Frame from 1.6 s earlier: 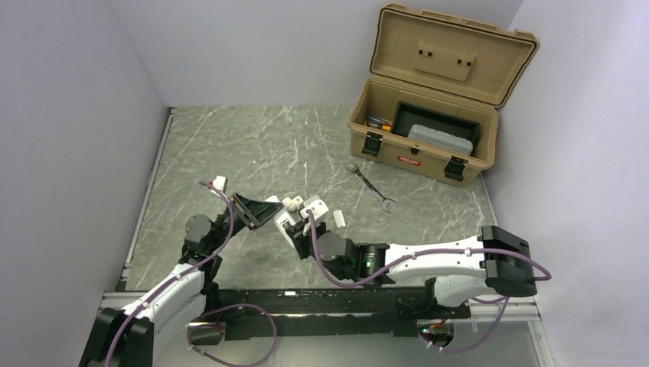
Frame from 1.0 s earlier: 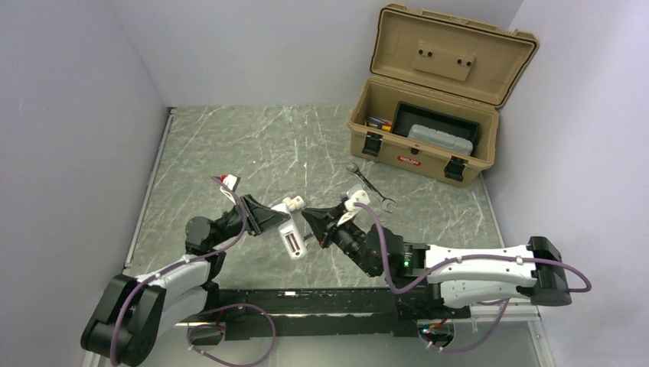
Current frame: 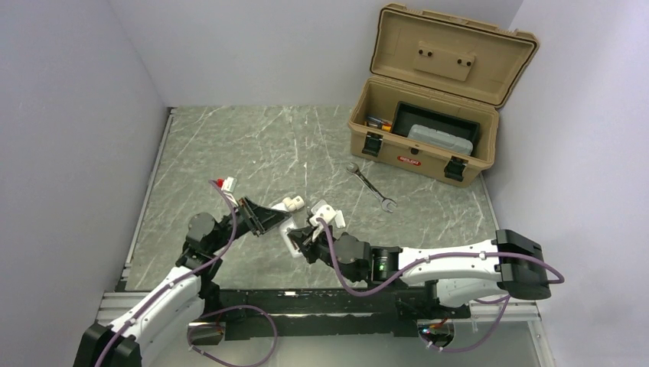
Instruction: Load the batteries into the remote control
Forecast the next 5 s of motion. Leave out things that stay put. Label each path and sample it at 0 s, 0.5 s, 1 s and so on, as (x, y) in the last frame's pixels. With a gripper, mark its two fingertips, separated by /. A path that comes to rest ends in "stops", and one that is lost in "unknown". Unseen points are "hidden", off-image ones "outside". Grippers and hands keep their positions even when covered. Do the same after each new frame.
robot's right gripper: (290, 232)/(291, 231) (288, 233)/(289, 232) (292, 232)/(293, 231) (293, 234)/(294, 233) (294, 236)/(297, 233) (295, 236)/(299, 232) (297, 234)/(299, 233) (297, 232)/(300, 229) (297, 233)/(300, 231) (298, 233)/(306, 226) (309, 241)/(321, 222)

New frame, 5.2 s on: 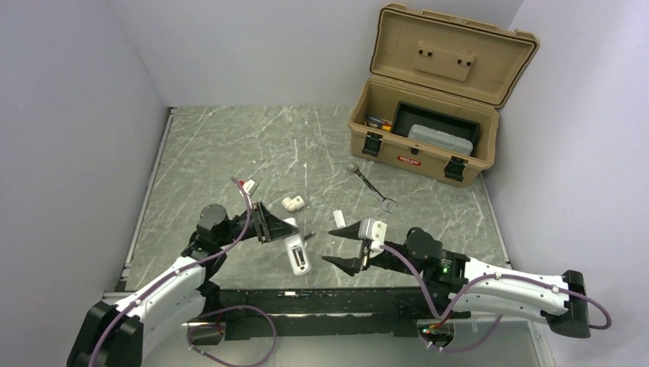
white remote control: (295, 246) (297, 255) (301, 256) (303, 255) stops
small dark battery: (296, 258) (297, 267) (300, 269) (302, 267) stops
robot's left gripper: (297, 230)/(299, 229) (301, 238)/(302, 238) (305, 240)/(306, 239) (307, 238)/(308, 237) stops
robot's right gripper: (322, 256)/(328, 233) (311, 271)/(311, 253) (303, 267)/(302, 251) (300, 268)/(299, 256) (301, 265)/(300, 257) (302, 265)/(301, 259) (301, 268)/(300, 262) (300, 269)/(299, 263) (302, 268)/(301, 263) (302, 270)/(301, 262) (305, 263)/(305, 258)

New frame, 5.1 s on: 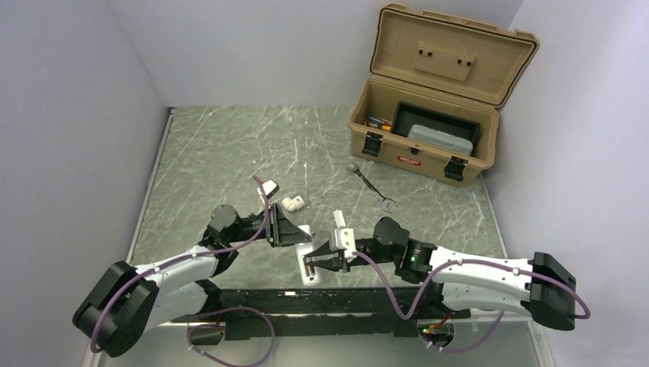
robot's right gripper: (305, 264)/(305, 258) (303, 266)/(302, 259) (306, 264)/(306, 256) (306, 269)/(306, 254) (308, 264)/(308, 255) (308, 262)/(308, 256) (310, 263)/(311, 254) (314, 266)/(315, 253) (321, 269)/(326, 244) (326, 249)/(337, 228) (310, 252)/(319, 239)

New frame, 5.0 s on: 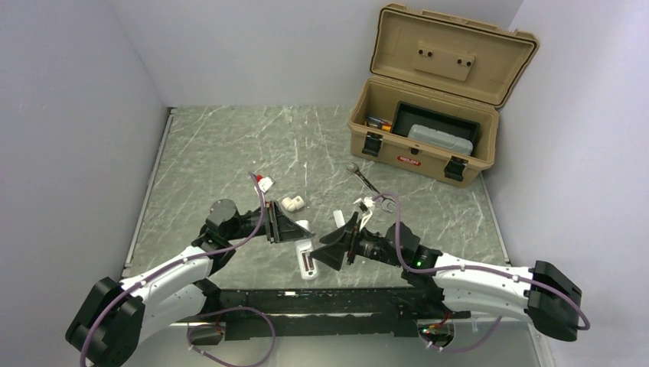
white remote control: (305, 249) (305, 249) (305, 249) (304, 249) (304, 249) (305, 249) (291, 235) (278, 231) (269, 231) stops
small dark battery: (305, 262) (305, 262) (305, 262) (304, 262) (304, 261) (305, 261) (292, 246) (281, 242) (272, 242) stops
robot's left gripper: (310, 233)/(311, 233) (310, 233)/(311, 233) (310, 233)/(311, 233) (310, 233)/(311, 233) (310, 232)/(310, 233) (311, 232)/(311, 233) (298, 221)/(299, 221) (276, 214)/(278, 213) (270, 215)/(272, 215) stops
robot's right gripper: (310, 252)/(319, 239) (305, 253)/(312, 243) (305, 251)/(308, 246) (304, 251)/(306, 248) (303, 251)/(306, 248) (305, 251)/(312, 239) (324, 230)/(339, 223) (306, 232)/(321, 230) (302, 235)/(317, 237) (308, 231)/(320, 234) (307, 231)/(323, 235)

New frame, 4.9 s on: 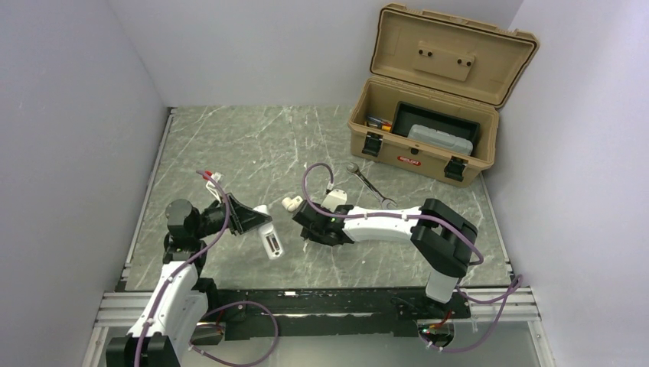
white remote control: (268, 232) (267, 231) (266, 229) (265, 229) (265, 229) (265, 229) (264, 228) (264, 226) (276, 223) (286, 224) (292, 225)
small dark battery: (270, 243) (269, 242) (269, 240) (268, 240) (268, 240) (268, 240) (267, 239) (267, 236) (281, 232) (293, 233) (299, 234)
robot's left gripper: (269, 216)/(270, 216) (268, 215)/(269, 215) (266, 213)/(267, 213) (265, 212)/(266, 212) (265, 213)/(265, 213) (264, 213)/(265, 213) (263, 212)/(264, 212) (262, 211)/(263, 210) (278, 212)/(280, 211) (284, 210)/(285, 207) (288, 211)/(289, 209)
robot's right gripper: (308, 231)/(322, 235) (303, 238)/(314, 228) (316, 243)/(316, 228) (311, 238)/(309, 225) (311, 239)/(308, 227) (311, 239)/(309, 232) (310, 239)/(310, 238) (315, 231)/(315, 230) (318, 230)/(318, 229) (314, 231)/(314, 231) (309, 233)/(309, 232)

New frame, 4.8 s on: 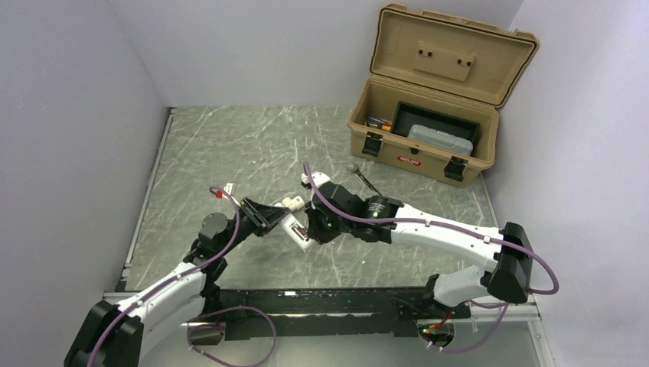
white remote control: (292, 225) (293, 225) (293, 225) (294, 225) (294, 225) (294, 224) (294, 224) (298, 228) (298, 230) (300, 233) (300, 235)
robot's right gripper: (310, 233)/(310, 233) (306, 238)/(307, 237) (303, 237)/(304, 236) (303, 236)/(303, 235) (301, 236)/(304, 234) (300, 237)/(305, 233) (300, 236)/(306, 231) (301, 233)/(307, 228) (314, 236)/(320, 226) (319, 246)/(321, 229) (310, 256)/(307, 243)

